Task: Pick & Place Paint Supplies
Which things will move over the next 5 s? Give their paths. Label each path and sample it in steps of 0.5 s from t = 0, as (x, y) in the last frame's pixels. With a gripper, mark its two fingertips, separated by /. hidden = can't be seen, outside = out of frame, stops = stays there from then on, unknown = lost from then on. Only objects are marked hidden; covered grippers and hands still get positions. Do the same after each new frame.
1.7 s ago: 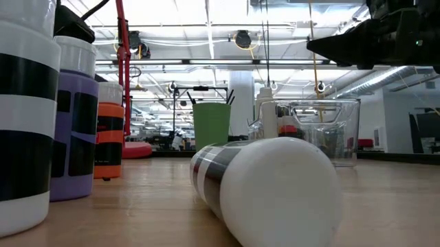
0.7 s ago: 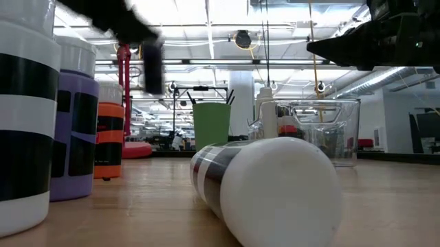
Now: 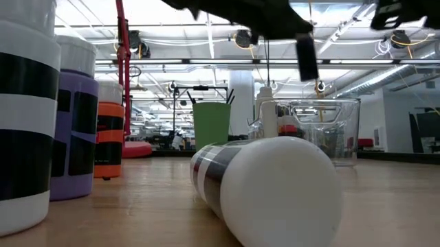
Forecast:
dark blue paint bottle: (307, 56) (309, 89) (309, 108) (312, 100) (320, 80) (312, 104) (314, 109) (315, 121) (319, 137) stops
left gripper: (312, 29)/(305, 31) (315, 67)/(307, 68) (316, 88)/(308, 89) (321, 77)/(312, 79) (330, 56)/(321, 57) (320, 82)/(311, 83) (322, 88)/(313, 89) (321, 91)/(310, 91) (320, 94)/(305, 93) outside (100, 48)/(86, 49)

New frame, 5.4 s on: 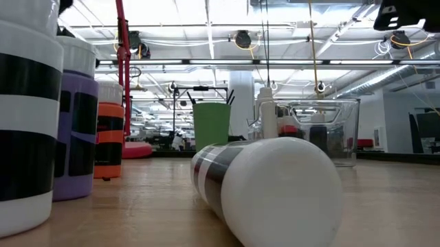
left gripper: (99, 63)/(82, 65) (111, 82)/(95, 82) (114, 89)/(98, 89) (97, 87)/(80, 87) (72, 88)/(55, 88) (43, 93)/(26, 93) (37, 97)/(20, 97) (34, 99)/(17, 99) (34, 99)/(18, 99) (32, 99)/(20, 99) (32, 91)/(21, 91)

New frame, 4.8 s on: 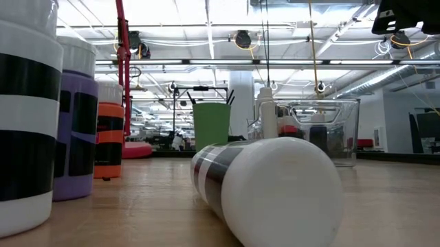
green paint bottle: hidden hidden (59, 27) (184, 18) (278, 70) (296, 113) (294, 132) (294, 136) (291, 136) stops
left gripper: (32, 99)/(21, 99) (32, 79)/(21, 79) (62, 0)/(52, 0) (182, 0)/(171, 0) (280, 49)/(269, 52) (298, 92)/(287, 95) (298, 112)/(285, 113) (302, 113)/(282, 115) (292, 69)/(275, 75) outside (103, 21)/(89, 19)

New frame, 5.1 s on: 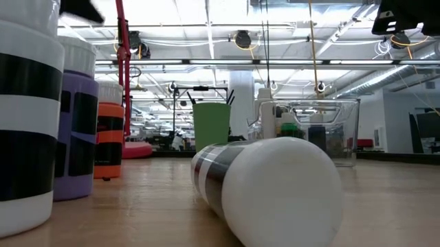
orange paint bottle: (107, 130) (107, 130) (107, 130) (109, 130) (152, 80) (240, 43) (303, 78) (313, 113) (312, 123) (314, 129) (319, 139)
left gripper: (103, 21)/(89, 19) (125, 78)/(107, 77) (120, 83)/(106, 86) (119, 88)/(107, 93) (153, 43)/(142, 48) (237, 13)/(226, 18) (303, 53)/(291, 58) (314, 90)/(302, 93) (314, 100)/(302, 103) (314, 104)/(301, 107) outside

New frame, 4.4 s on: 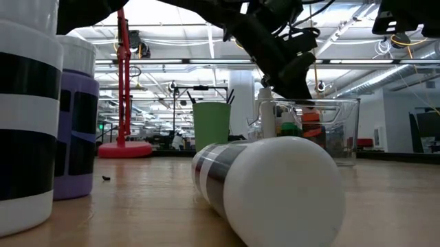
orange paint bottle: (313, 127) (318, 137) (324, 148) (327, 154) stops
gray-brown paint bottle: hidden hidden hidden hidden hidden hidden hidden hidden (210, 23) (235, 58) (257, 107)
left gripper: (314, 104)/(301, 107) outside outside outside (45, 45)/(27, 45) (79, 86)/(62, 86) (84, 94)/(68, 94) (85, 97)/(73, 97) (179, 21)/(167, 21) (233, 33)/(221, 38) (259, 84)/(248, 87)

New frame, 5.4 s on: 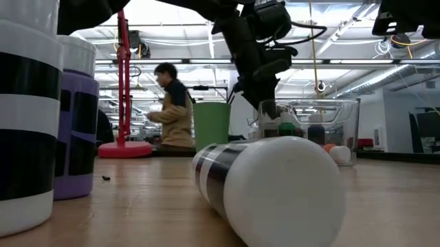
left gripper: (274, 115)/(263, 116) (274, 119)/(259, 114) (223, 66)/(214, 61) (182, 44)/(174, 41) (162, 73)/(151, 73) (155, 95)/(146, 96) (153, 94)/(145, 95) (152, 94)/(144, 95) (151, 95)/(143, 96) (149, 98)/(142, 98) (149, 99)/(141, 100)
right gripper: outside outside outside outside (355, 30)/(359, 34) (333, 58)/(338, 62) outside outside outside (38, 17)/(69, 34) (42, 26)/(73, 44)

